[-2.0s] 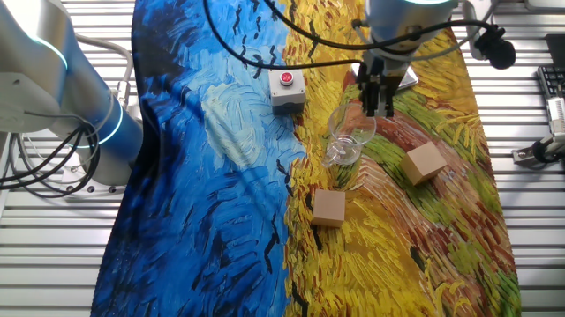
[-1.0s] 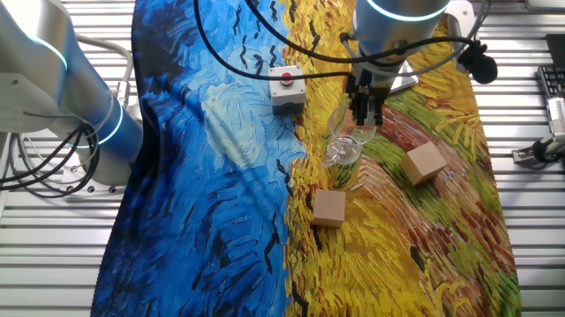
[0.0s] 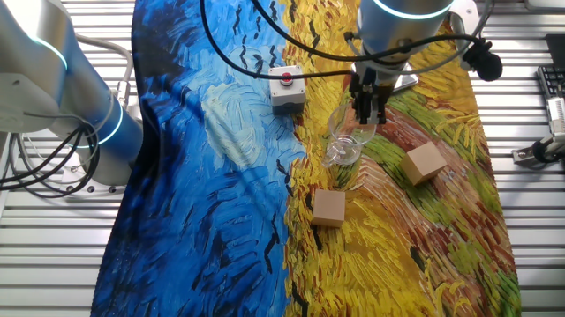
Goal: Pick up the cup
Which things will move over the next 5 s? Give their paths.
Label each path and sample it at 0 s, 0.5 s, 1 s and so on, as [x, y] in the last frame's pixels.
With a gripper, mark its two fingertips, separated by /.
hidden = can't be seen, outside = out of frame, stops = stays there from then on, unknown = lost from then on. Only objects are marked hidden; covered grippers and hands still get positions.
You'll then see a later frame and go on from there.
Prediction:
gripper: [359, 118]/[359, 118] [358, 118]/[358, 118] [359, 118]/[359, 118] [359, 117]/[359, 117] [354, 109]/[354, 109] [354, 109]/[354, 109] [350, 103]/[352, 118] [350, 96]/[356, 128] [348, 89]/[355, 134] [350, 91]/[357, 135] [346, 94]/[353, 139]

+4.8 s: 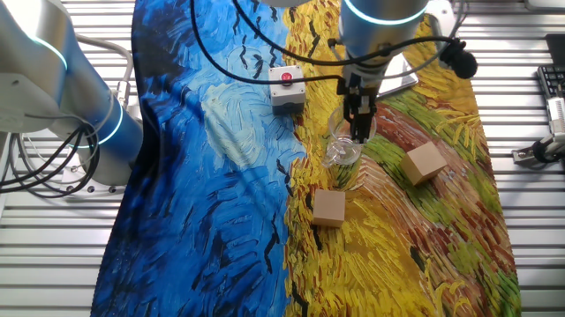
gripper: [348, 93]/[355, 137] [346, 95]/[353, 139] [348, 98]/[355, 142] [347, 99]/[354, 143] [346, 99]/[354, 143] [348, 100]/[355, 144] [347, 101]/[355, 145] stops

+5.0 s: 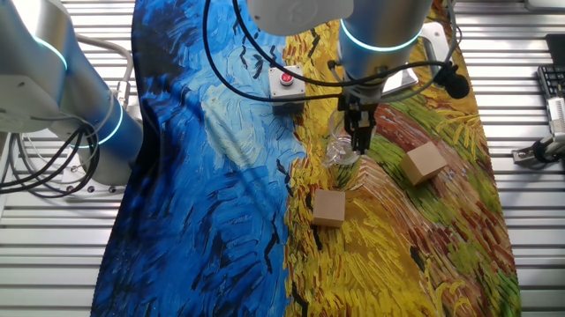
clear plastic cup: [350, 135] [350, 135] [350, 135] [350, 135] [350, 135] [350, 135] [349, 135] [349, 133] [350, 130] [352, 126] [353, 123]
gripper: [348, 105]/[356, 148] [348, 105]/[356, 148] [347, 108]/[355, 150] [348, 108]/[355, 151] [347, 108]/[354, 151] [347, 110]/[354, 150] [347, 110]/[353, 150] [347, 108]/[353, 147] [346, 105]/[352, 145] [348, 100]/[354, 140] [351, 96]/[356, 136]

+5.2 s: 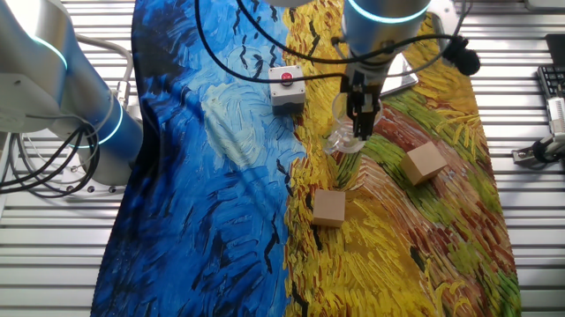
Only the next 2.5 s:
clear plastic cup: [353, 122] [355, 117] [356, 114] stops

